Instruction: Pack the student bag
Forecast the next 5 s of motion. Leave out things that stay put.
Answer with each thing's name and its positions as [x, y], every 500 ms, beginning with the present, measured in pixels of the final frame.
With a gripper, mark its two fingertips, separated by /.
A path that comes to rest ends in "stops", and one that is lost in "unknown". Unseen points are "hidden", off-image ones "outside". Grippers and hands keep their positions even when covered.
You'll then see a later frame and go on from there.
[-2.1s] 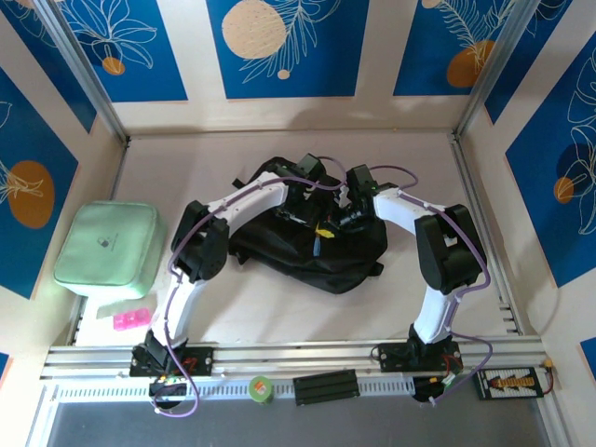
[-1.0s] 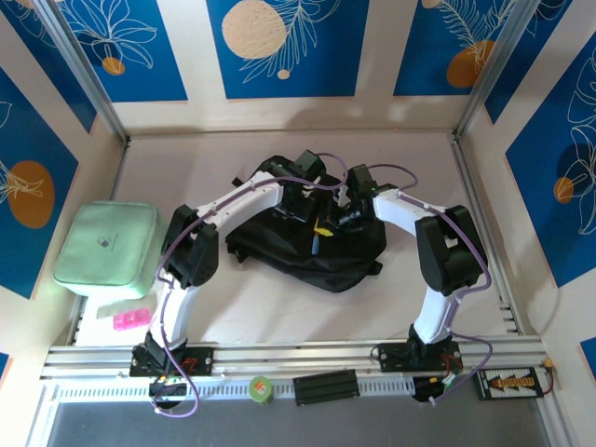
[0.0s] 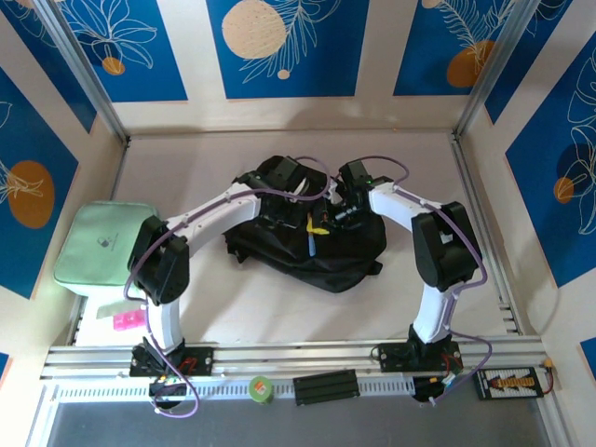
blue pen: [311, 237] [306, 234] [304, 227] [300, 225] [299, 225] [299, 226] [304, 226] [305, 222] [304, 218] hidden hidden
robot's left gripper: [287, 217]/[291, 218] [281, 226]/[287, 227] [281, 233]/[287, 234] [282, 234]/[287, 235] [283, 236]/[284, 237] [284, 238]/[284, 238] [283, 237]/[283, 237] [281, 240]/[282, 240] [282, 241]/[282, 241] [282, 242]/[282, 242] [273, 233]/[277, 233]
robot's right gripper: [309, 230]/[309, 230] [305, 227]/[306, 228] [299, 220]/[304, 222] [305, 226]/[317, 231] [297, 233]/[307, 240] [292, 233]/[299, 240] [300, 240]/[301, 241] [305, 236]/[305, 236] [301, 221]/[302, 221] [300, 217]/[304, 220] [302, 225]/[304, 226]

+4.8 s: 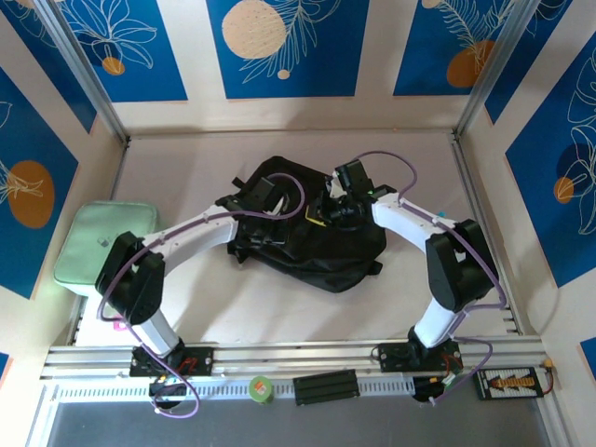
robot's left gripper: [280, 237]/[282, 237] [250, 239]/[265, 236] [234, 242]/[251, 234] [233, 243]/[251, 234] [233, 243]/[252, 234] [233, 244]/[254, 233] [257, 238]/[273, 229] [274, 241]/[278, 237] [275, 238]/[276, 238] [273, 239]/[274, 239] [274, 226]/[274, 226]
robot's right gripper: [306, 218]/[309, 220] [301, 225]/[307, 226] [275, 224]/[286, 221] [278, 236]/[290, 232] [282, 243]/[291, 240] [289, 239]/[289, 239] [290, 227]/[290, 227] [292, 225]/[293, 225] [306, 210]/[307, 210] [324, 188]/[325, 188] [333, 187]/[334, 187]

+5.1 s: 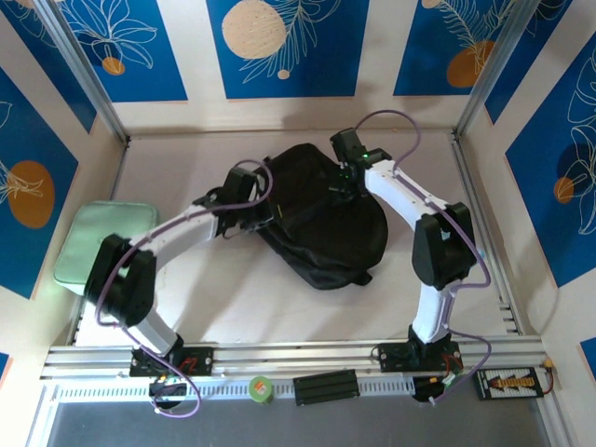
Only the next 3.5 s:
black backpack: [323, 215] [332, 206] stops
robot's left gripper: [277, 216]/[277, 216] [279, 178]/[294, 175] [196, 182]/[233, 179] [168, 216]/[204, 213] [172, 217]/[206, 220] [184, 217]/[215, 223] [180, 211]/[212, 214] [180, 212]/[212, 216]
robot's right gripper: [340, 186]/[341, 186] [347, 180]/[358, 184] [402, 175]/[436, 189] [413, 213]/[444, 227] [391, 209]/[422, 214] [385, 208]/[415, 211] [379, 206]/[409, 208] [379, 206]/[409, 208]

